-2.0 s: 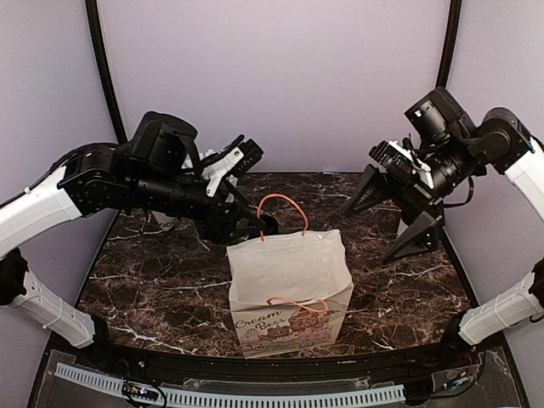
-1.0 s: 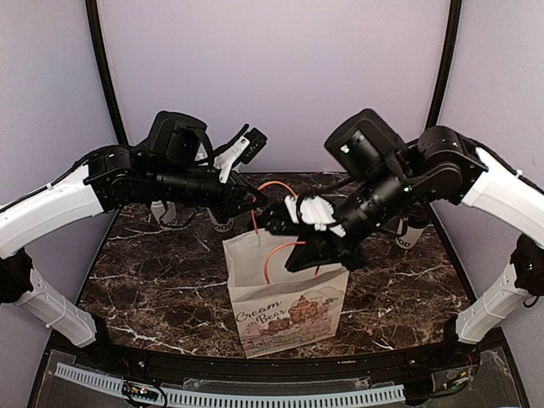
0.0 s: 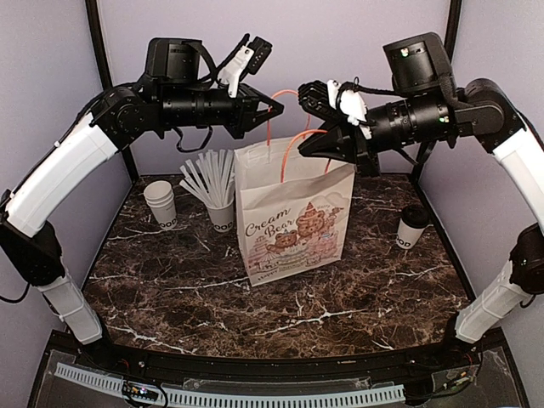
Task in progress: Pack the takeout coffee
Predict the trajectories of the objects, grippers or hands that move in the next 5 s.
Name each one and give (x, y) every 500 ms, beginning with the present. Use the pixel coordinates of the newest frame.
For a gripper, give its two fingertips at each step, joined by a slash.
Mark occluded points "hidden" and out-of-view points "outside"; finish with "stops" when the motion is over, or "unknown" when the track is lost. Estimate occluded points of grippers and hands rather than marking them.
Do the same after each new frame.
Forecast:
white paper bag with orange handles: (292, 207) (269, 226) (260, 234) (260, 234) (260, 234) (265, 234) (278, 242) (297, 266) (306, 278) (297, 255) (310, 268)
brown cardboard cup carrier: hidden hidden hidden hidden hidden hidden hidden (288, 270) (295, 270) (286, 247) hidden
robot's left gripper: (281, 109)/(282, 109) (270, 147)/(292, 169) (237, 136)/(262, 159) (230, 157)/(249, 175) (242, 174)/(250, 183) (248, 183)/(249, 185) (267, 196)/(267, 197) (282, 247)/(283, 248) (291, 266)/(292, 268) (273, 213)/(274, 214) (285, 215)/(285, 216)
robot's right gripper: (302, 151)/(301, 150) (317, 213)/(311, 161) (325, 226)/(321, 177) (329, 225)/(330, 186) (368, 224)/(376, 193) (365, 220)/(374, 190) (367, 215)/(381, 187) (365, 216)/(380, 188) (366, 217)/(382, 190) (377, 208)/(395, 185) (380, 208)/(397, 188)

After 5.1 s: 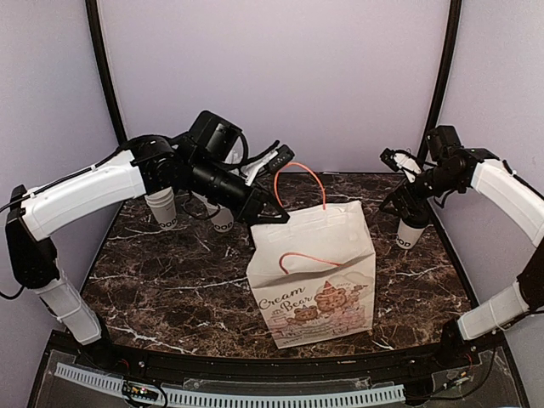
white paper bag with orange handles: (314, 272) (306, 263) (303, 262) (303, 262) (303, 262) (303, 262) (303, 262) (303, 262) (302, 260) (298, 254) (296, 247)
white coffee cup with black lid: (412, 227) (412, 227) (412, 227) (412, 227) (412, 227) (412, 226) (412, 224) (401, 182) (364, 149) (338, 182) (315, 205)
robot's left gripper: (285, 218)/(286, 219) (277, 216)/(280, 218) (253, 191)/(275, 209) (240, 183)/(262, 202) (243, 186)/(264, 204) (245, 189)/(266, 206) (244, 190)/(264, 208) (237, 182)/(259, 199) (250, 192)/(268, 203) (273, 208)/(276, 210) (272, 198)/(273, 199)
robot's right gripper: (381, 208)/(398, 189) (394, 205)/(414, 190) (412, 211)/(434, 199) (409, 216)/(428, 205) (410, 219)/(427, 209) (410, 218)/(426, 209) (410, 218)/(424, 210) (409, 166)/(422, 154) (387, 145)/(385, 120) (372, 189)/(360, 159) (330, 204)/(326, 173)

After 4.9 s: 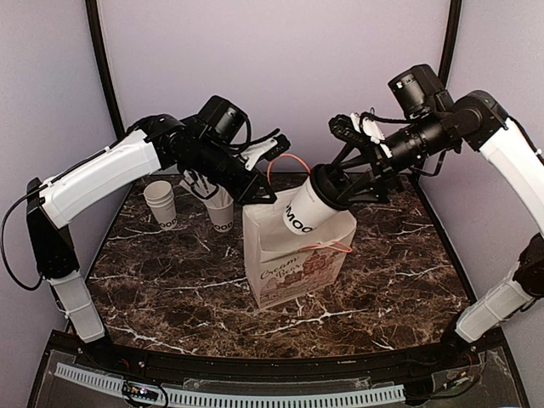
white paper bag with orange handles: (296, 247) (295, 246) (302, 250) (308, 270) (308, 279) (303, 266) (301, 259) (301, 261) (301, 262) (301, 262) (305, 273)
white coffee cup with black lid: (316, 200) (311, 226) (323, 246) (327, 271) (326, 268) (318, 254) (313, 248) (313, 249) (313, 250) (313, 250) (320, 266)
robot's left gripper: (273, 199)/(274, 200) (277, 193)/(284, 202) (259, 155)/(272, 168) (250, 148)/(266, 158) (238, 155)/(252, 161) (238, 161)/(250, 165) (243, 166)/(248, 182) (283, 182)/(284, 205) (284, 182)/(285, 206) (287, 190)/(286, 215) (301, 212)/(301, 213)
robot's right gripper: (339, 200)/(333, 169) (322, 229)/(318, 197) (337, 256)/(330, 223) (342, 276)/(328, 242) (348, 289)/(335, 256) (331, 275)/(320, 242) (327, 267)/(318, 231) (325, 269)/(315, 234) (325, 269)/(316, 234) (325, 269)/(316, 234) (337, 289)/(324, 257)

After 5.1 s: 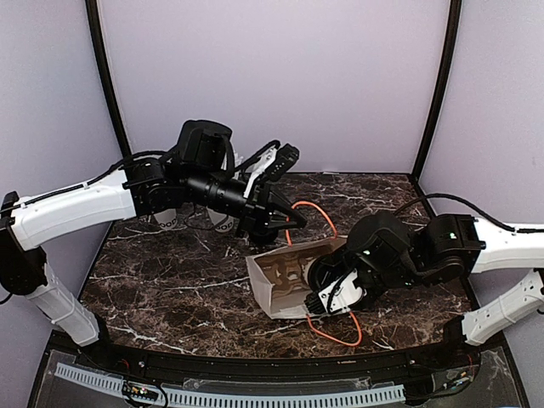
white paper bag with orange handles: (306, 277) (309, 279) (306, 278) (306, 277) (306, 278) (300, 272) (297, 269) (300, 268) (297, 260) (285, 237) (283, 226)
white coffee cup with black lid: (322, 272) (318, 268) (314, 264) (312, 260) (312, 260) (307, 258) (305, 253) (306, 254) (309, 253) hidden hidden
robot's left gripper: (304, 221)/(304, 222) (309, 217)/(309, 218) (310, 219)/(310, 220) (309, 221)/(309, 222) (306, 222)/(306, 223) (299, 220)/(299, 221) (292, 212)/(291, 213) (290, 214)/(289, 214) (280, 195)/(275, 201) (256, 181)/(252, 189) (255, 187)/(252, 195)
robot's right gripper: (339, 291)/(325, 261) (333, 285)/(319, 256) (326, 275)/(313, 244) (326, 278)/(312, 248) (325, 278)/(313, 248) (319, 276)/(308, 247) (314, 266)/(302, 236) (317, 275)/(303, 245) (314, 271)/(301, 242) (303, 250)/(294, 223) (301, 245)/(295, 220)

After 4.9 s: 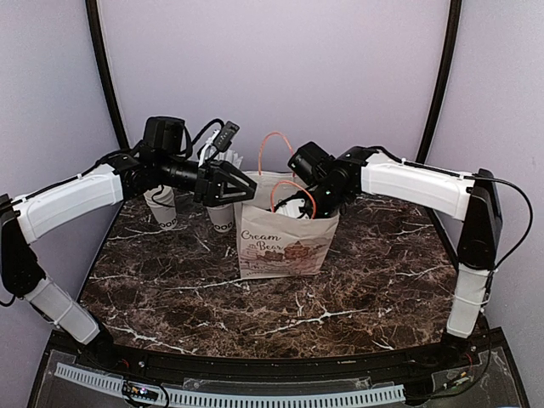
white paper bag with orange handles: (283, 224) (284, 235) (280, 237) (270, 236) (268, 235) (269, 234) (267, 234) (269, 235) (271, 241) (273, 248) (272, 249)
robot's left gripper: (255, 187)/(252, 195) (248, 177)/(245, 187) (240, 174)/(251, 177) (230, 184)/(242, 184) (220, 185)/(239, 185) (214, 193)/(230, 193) (229, 193)/(230, 193) (231, 195)/(232, 195) (230, 198)/(231, 198) (227, 200)/(228, 200) (221, 203)/(222, 203)
robot's right gripper: (302, 244)/(296, 219) (302, 255)/(296, 231) (296, 258)/(293, 233) (282, 261)/(283, 234) (283, 263)/(285, 235) (279, 260)/(282, 234) (275, 258)/(281, 232) (273, 263)/(283, 229) (273, 261)/(282, 227) (267, 255)/(274, 220) (260, 222)/(268, 185)

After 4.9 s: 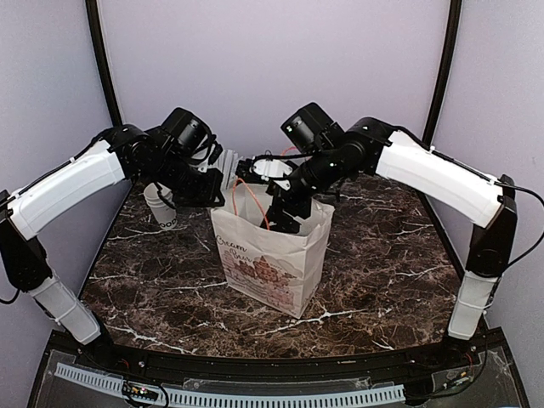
white paper bag with orange handles: (272, 249) (271, 249) (271, 250) (271, 251) (269, 251) (261, 244) (253, 245) (260, 263) (271, 289) (271, 301) (264, 292)
white coffee cup with black lid: hidden (292, 267) (292, 267) (292, 267) (292, 267) (286, 260) (279, 260) (285, 278) (290, 292) (293, 300) (295, 293)
brown cardboard cup carrier: hidden hidden hidden hidden hidden hidden (255, 255) (253, 282) (258, 298) (265, 298) (267, 289)
robot's left gripper: (222, 203)/(223, 203) (206, 182)/(228, 183) (256, 145)/(269, 167) (270, 176)/(273, 188) (269, 187)/(270, 192) (268, 184)/(268, 185) (244, 189)/(245, 190) (234, 217)/(235, 218) (248, 262)/(248, 263) (255, 288)/(256, 289) (236, 234)/(237, 235)
robot's right gripper: (263, 230)/(270, 193) (269, 192)/(275, 155) (323, 174)/(324, 137) (354, 189)/(359, 160) (349, 191)/(355, 164) (349, 189)/(356, 162) (346, 189)/(355, 164) (346, 193)/(355, 169) (347, 199)/(356, 174) (347, 203)/(356, 178) (346, 190)/(347, 165)

